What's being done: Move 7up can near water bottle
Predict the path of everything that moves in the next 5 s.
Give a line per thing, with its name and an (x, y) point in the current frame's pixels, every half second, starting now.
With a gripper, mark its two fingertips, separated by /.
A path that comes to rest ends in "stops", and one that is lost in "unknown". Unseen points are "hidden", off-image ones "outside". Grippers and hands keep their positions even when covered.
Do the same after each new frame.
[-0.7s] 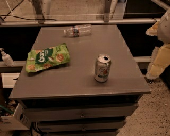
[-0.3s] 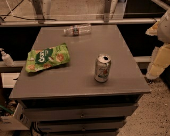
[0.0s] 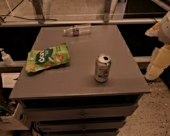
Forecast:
silver 7up can: (103, 68) (103, 68) (103, 68) (103, 68) (103, 68) (103, 68) (103, 68) (103, 64) (106, 54) (108, 46) (105, 44)
robot gripper: (147, 78)/(145, 33) (137, 83)/(137, 41) (122, 84)/(125, 46) (109, 84)/(114, 49) (107, 85)/(113, 52) (105, 86)/(112, 54) (100, 82)/(107, 56) (100, 73)/(106, 57) (102, 61)/(108, 49) (104, 52)/(110, 41) (102, 51)/(107, 40)

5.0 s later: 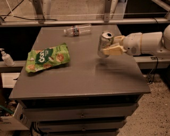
silver 7up can: (105, 44) (101, 39) (99, 32) (99, 28) (99, 28) (94, 29) (93, 28) (94, 28) stops
robot gripper: (102, 51)/(107, 40) (97, 45)/(103, 34) (96, 38)/(100, 29) (95, 32)/(99, 25) (95, 31)/(99, 24) (91, 32)/(95, 25) (90, 32)/(94, 25) (90, 32)/(95, 25) (91, 32)/(96, 25) (89, 37)/(97, 22) (95, 38)/(104, 22)

